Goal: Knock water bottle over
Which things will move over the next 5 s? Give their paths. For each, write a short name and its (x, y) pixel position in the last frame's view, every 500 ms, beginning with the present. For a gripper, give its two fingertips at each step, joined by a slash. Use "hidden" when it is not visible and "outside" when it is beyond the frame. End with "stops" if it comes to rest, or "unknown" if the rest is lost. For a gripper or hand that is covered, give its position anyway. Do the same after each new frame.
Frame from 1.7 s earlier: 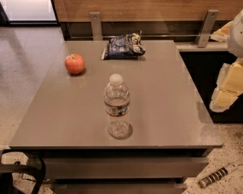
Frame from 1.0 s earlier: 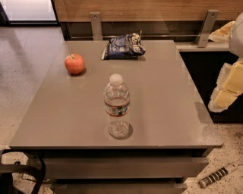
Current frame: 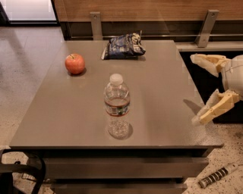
clear plastic water bottle: (117, 107) (117, 107) (117, 107) (117, 107) (117, 107) (117, 107) (117, 107) (117, 107) (117, 106) (117, 103) (116, 100)
white and yellow robot gripper: (191, 58)/(194, 122) (184, 53)/(187, 119) (177, 49)/(181, 115) (170, 48)/(174, 114) (166, 57)/(166, 121) (160, 68)/(157, 127) (149, 75)/(145, 131) (136, 79)/(132, 134) (130, 80)/(124, 127) (125, 84)/(119, 119) (121, 88)/(114, 110)

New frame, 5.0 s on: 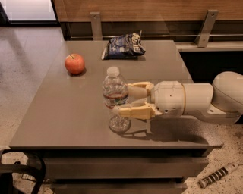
clear plastic water bottle: (116, 100) (115, 102) (118, 100) (121, 95) (124, 87) (127, 82) (128, 87) (127, 94) (125, 99) (121, 103) (119, 104)
white and yellow robot gripper: (121, 88)/(114, 110) (120, 89)/(113, 111) (121, 87)/(115, 109) (124, 82)/(118, 104) (125, 75)/(120, 96) (126, 71)/(122, 91) (124, 76)/(122, 95) (122, 84)/(121, 101) (119, 89)/(118, 106) (115, 95)/(115, 111) (114, 95)/(113, 112)

